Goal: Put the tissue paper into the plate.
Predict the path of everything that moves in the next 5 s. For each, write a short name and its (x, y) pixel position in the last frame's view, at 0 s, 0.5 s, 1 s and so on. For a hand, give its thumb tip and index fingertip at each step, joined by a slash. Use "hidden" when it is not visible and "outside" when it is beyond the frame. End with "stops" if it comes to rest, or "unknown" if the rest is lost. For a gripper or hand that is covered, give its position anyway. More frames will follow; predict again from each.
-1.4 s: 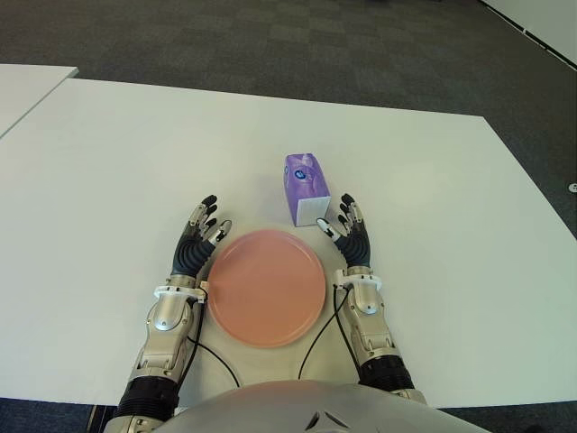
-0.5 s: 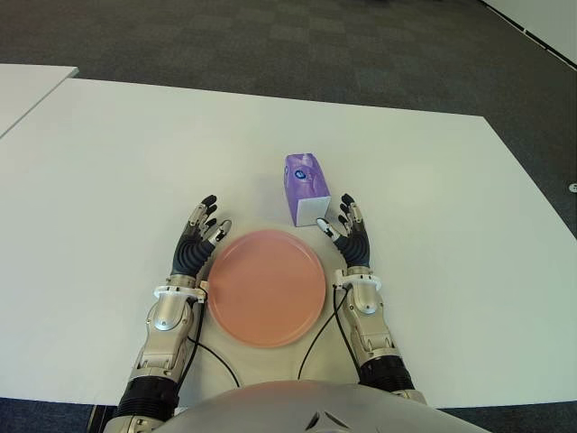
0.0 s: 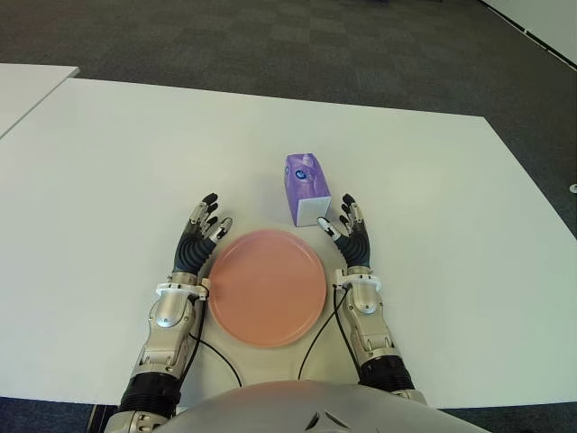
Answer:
pink plate: (268, 288) (267, 293) (267, 297) (266, 302) (267, 302) stops
left robot hand: (229, 219)/(215, 196) (230, 215)/(215, 192) (231, 211)/(215, 188) (232, 207)/(215, 184) stops
right robot hand: (320, 219)/(346, 197) (336, 166)/(377, 132) (351, 113)/(408, 67) (367, 60)/(439, 3) (339, 74)/(391, 26) (311, 89)/(343, 49) (284, 111)/(299, 84) (279, 136)/(293, 120) (280, 153)/(296, 139) (282, 163)/(300, 152) (298, 127)/(321, 100)

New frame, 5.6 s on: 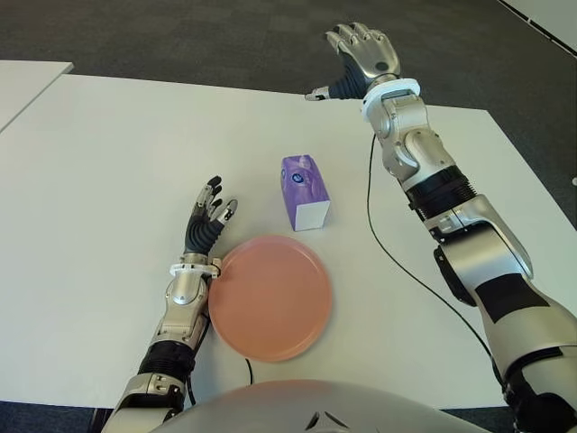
pink plate: (270, 298) (270, 297) (271, 296) (272, 294) (276, 292) (277, 290) stops
left robot hand: (235, 201)/(218, 179) (235, 202)/(217, 179) (236, 200)/(219, 177) (238, 201)/(222, 178) (243, 202)/(227, 180) (244, 204)/(229, 181) (245, 206)/(230, 182) (244, 207)/(230, 183) stops
right robot hand: (307, 97)/(327, 35) (301, 111)/(322, 56) (287, 138)/(314, 115) (289, 147)/(324, 147) (290, 152)/(322, 158) (295, 155)/(316, 149) (297, 157)/(316, 145) (300, 161)/(321, 148) (309, 165)/(330, 153) (312, 172)/(334, 163) (312, 180)/(335, 172)

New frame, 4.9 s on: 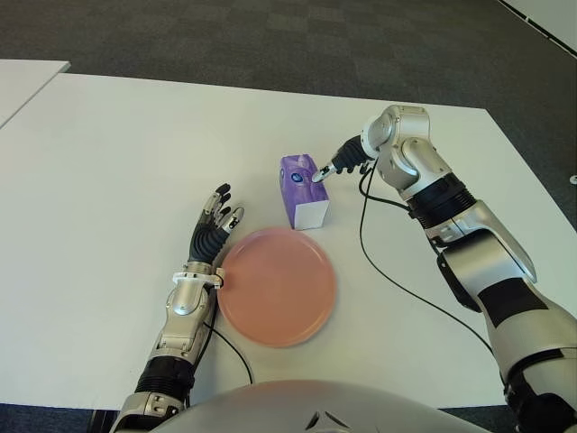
purple tissue pack: (303, 191) (303, 191) (301, 191) (301, 191) (299, 193) (301, 197) (308, 205) (318, 216) (326, 226) (331, 237) (335, 244)
pink plate: (277, 287) (277, 287) (277, 287) (277, 287) (277, 287) (278, 287) (279, 288) (279, 290) (280, 295) (279, 306) (279, 313)
right robot hand: (315, 179)/(338, 171) (303, 183)/(325, 176) (295, 168)/(316, 159) (292, 166)/(312, 158) (283, 170)/(312, 163) (279, 177)/(312, 170) (281, 192)/(314, 181) (287, 206)/(318, 191) (293, 218)/(322, 198) (298, 229)/(325, 205) (302, 237)/(325, 207)

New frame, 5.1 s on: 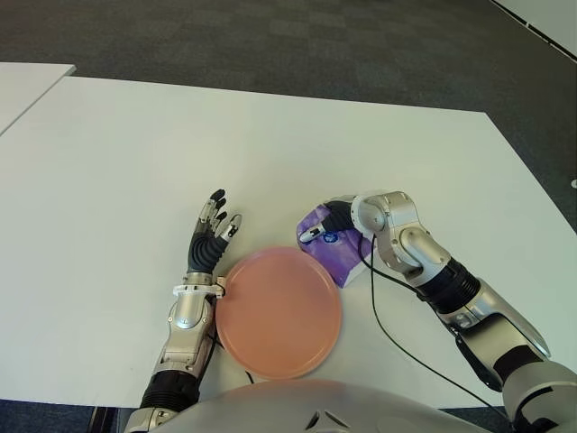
purple tissue pack: (335, 244) (329, 235) (327, 232) (326, 231) (325, 230) (325, 225) (326, 216) (336, 194) stops
left robot hand: (239, 216)/(223, 191) (237, 217)/(220, 193) (237, 217)/(221, 194) (237, 217)/(220, 194) (236, 217)/(219, 192) (234, 214)/(218, 191) (233, 211)/(216, 187) (233, 206)/(216, 182) (233, 201)/(216, 179) stops
right robot hand: (302, 238)/(325, 207) (299, 227)/(316, 193) (298, 224)/(312, 191) (297, 223)/(311, 191) (296, 222)/(310, 190) (297, 217)/(311, 186) (300, 208)/(313, 180) (301, 129)/(318, 98) (294, 76)/(316, 37) (285, 64)/(311, 27) (304, 107)/(324, 76)

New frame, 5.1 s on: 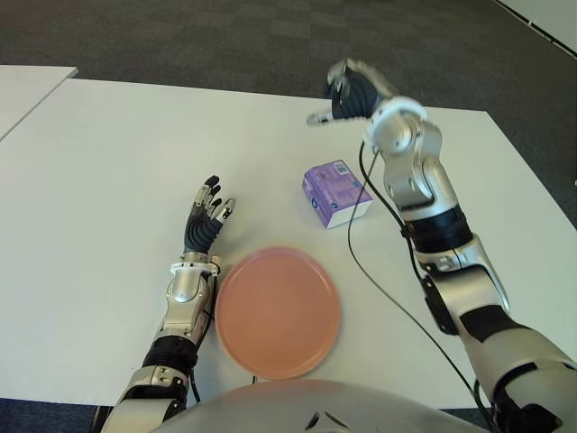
right robot hand: (309, 120)/(327, 90) (320, 175)/(330, 146) (315, 187)/(324, 153) (321, 191)/(329, 158) (320, 193)/(329, 162) (318, 194)/(329, 164) (308, 194)/(319, 163) (307, 191)/(320, 161) (307, 198)/(318, 166) (307, 204)/(318, 168) (308, 207)/(318, 170)

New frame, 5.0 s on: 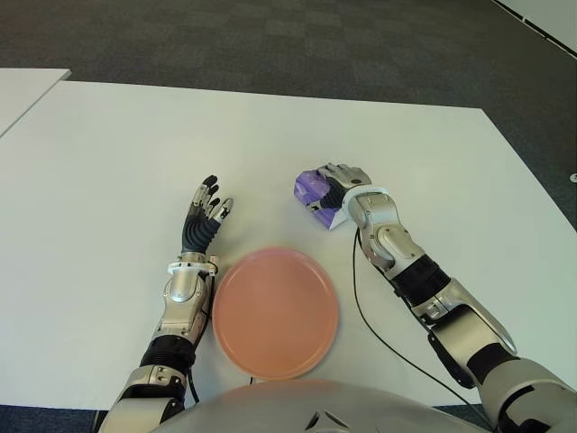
left robot hand: (231, 200)/(215, 178) (230, 201)/(213, 178) (228, 204)/(212, 180) (226, 207)/(209, 185) (223, 211)/(206, 188) (221, 213)/(204, 189) (219, 214)/(202, 191) stops
right robot hand: (308, 207)/(318, 170) (310, 211)/(320, 172) (306, 213)/(319, 173) (304, 210)/(318, 173) (303, 207)/(318, 172) (303, 206)/(320, 171) (299, 212)/(317, 176) (296, 216)/(312, 180) stops

